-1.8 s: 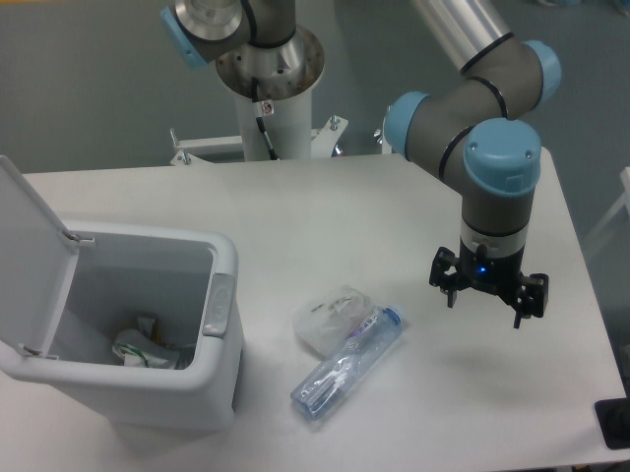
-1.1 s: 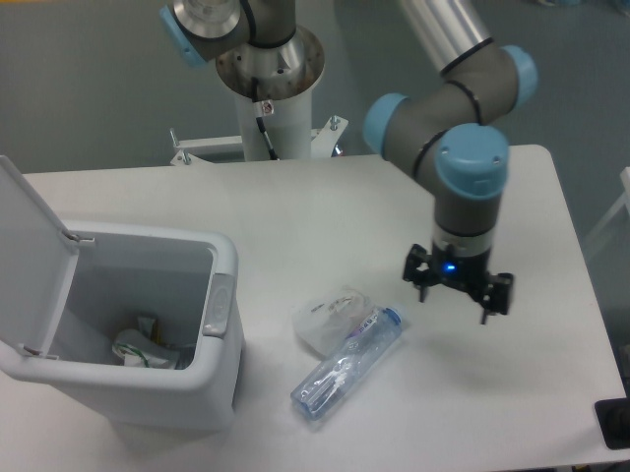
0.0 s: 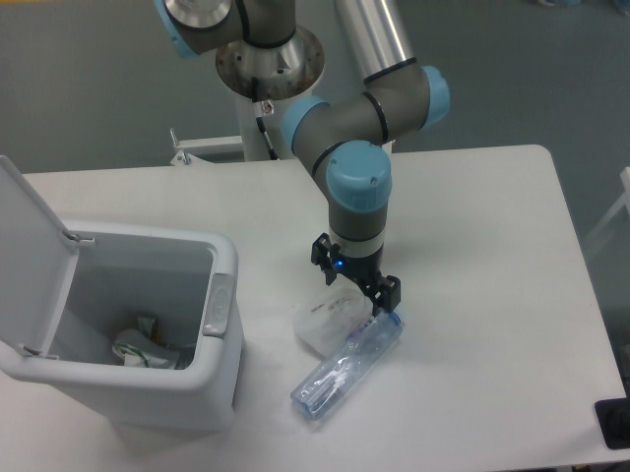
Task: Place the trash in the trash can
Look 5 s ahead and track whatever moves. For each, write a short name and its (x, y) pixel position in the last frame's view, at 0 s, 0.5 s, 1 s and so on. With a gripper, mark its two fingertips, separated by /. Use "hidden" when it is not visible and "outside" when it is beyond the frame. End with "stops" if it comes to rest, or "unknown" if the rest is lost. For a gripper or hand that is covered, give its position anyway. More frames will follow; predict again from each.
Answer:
crumpled white plastic bag: (333, 320) (333, 320) (332, 328) (331, 332) (331, 338) (275, 325) (186, 334) (150, 337) stops
clear plastic bottle: (348, 364) (348, 364) (369, 380) (381, 389) stops
black two-finger gripper: (328, 284)/(375, 316) (327, 298)/(353, 317) (333, 302)/(345, 310) (340, 301)/(347, 304) (345, 303)/(354, 305) (286, 280)/(297, 282) (168, 247)/(202, 269) (166, 250)/(231, 291) (272, 313)/(355, 353) (348, 386)/(423, 412) (350, 411)/(417, 435)

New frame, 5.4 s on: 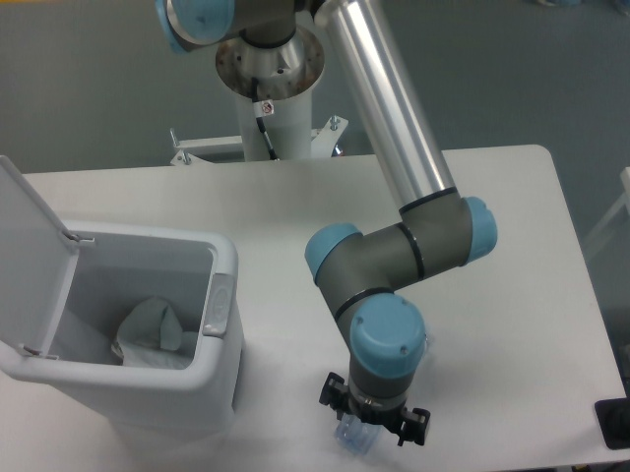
clear plastic bottle: (382, 389) (381, 388) (379, 384) (388, 382) (412, 381) (413, 358) (329, 314) (185, 294) (152, 313) (185, 334) (189, 338)
black two-finger gripper: (338, 420)/(401, 444) (328, 425)/(384, 448) (331, 432)/(371, 446) (344, 432)/(378, 443) (367, 426)/(409, 437) (360, 398)/(412, 412) (261, 337)/(319, 364) (110, 298)/(164, 340) (34, 280)/(104, 344) (116, 289)/(210, 357) (287, 320)/(380, 363)

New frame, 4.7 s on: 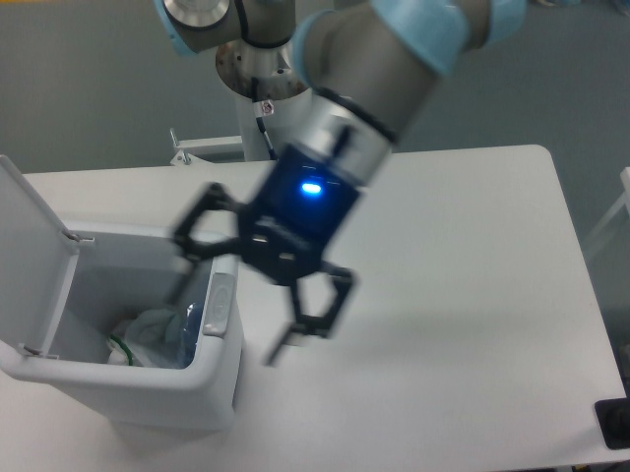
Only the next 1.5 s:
black two-finger gripper: (170, 300)/(269, 363) (346, 330)/(435, 363) (457, 337)/(538, 354) (467, 312)/(538, 335)

